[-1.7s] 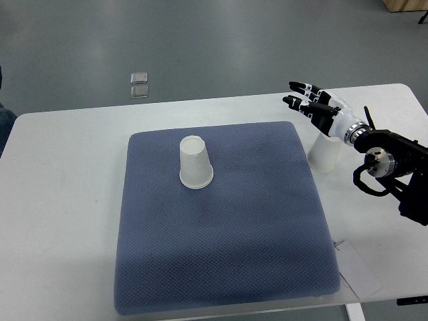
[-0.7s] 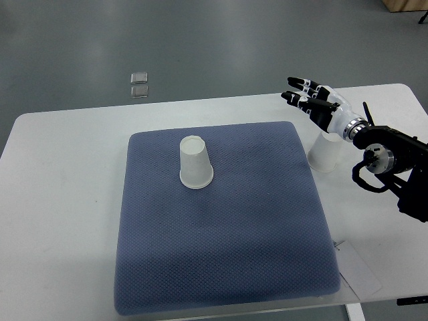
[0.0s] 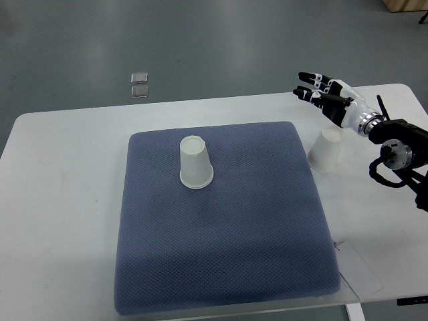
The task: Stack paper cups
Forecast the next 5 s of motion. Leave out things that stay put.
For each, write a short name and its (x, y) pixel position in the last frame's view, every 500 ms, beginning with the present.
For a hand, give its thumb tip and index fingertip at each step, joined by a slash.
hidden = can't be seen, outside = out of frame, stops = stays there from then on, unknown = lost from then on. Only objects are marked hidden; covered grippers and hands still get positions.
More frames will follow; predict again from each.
five-fingered robot hand: (311, 99)/(299, 74) (323, 115)/(308, 90) (334, 131)/(318, 107) (339, 142)/(322, 118) (339, 149)/(322, 126) (334, 148)/(317, 125) (331, 146)/(313, 123) (333, 149)/(316, 127) (336, 149)/(320, 126) (339, 149)/(324, 126) (340, 151)/(325, 129)

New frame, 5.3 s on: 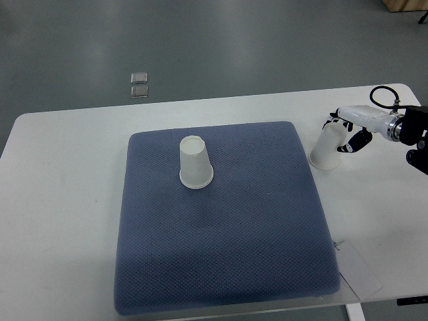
white paper cup: (328, 146) (312, 100) (239, 102) (181, 108) (183, 127) (193, 133) (196, 142) (198, 147) (195, 148) (194, 154) (195, 160)
five-fingered robot hand: (338, 149)/(323, 128) (324, 103)/(307, 82) (254, 103)/(229, 83) (197, 107)/(166, 88) (197, 125)/(167, 110) (206, 132)/(177, 118) (209, 140)/(180, 127) (211, 146)/(182, 133) (210, 147)/(180, 133) (207, 149)/(176, 133) (235, 123)/(209, 107)

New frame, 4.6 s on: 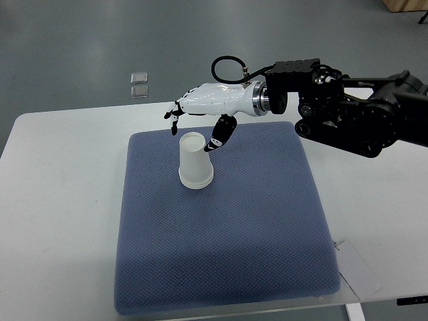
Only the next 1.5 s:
five-fingered robot hand: (205, 149)/(174, 134) (243, 117)/(219, 100) (281, 84)/(264, 65) (312, 58)/(300, 37)

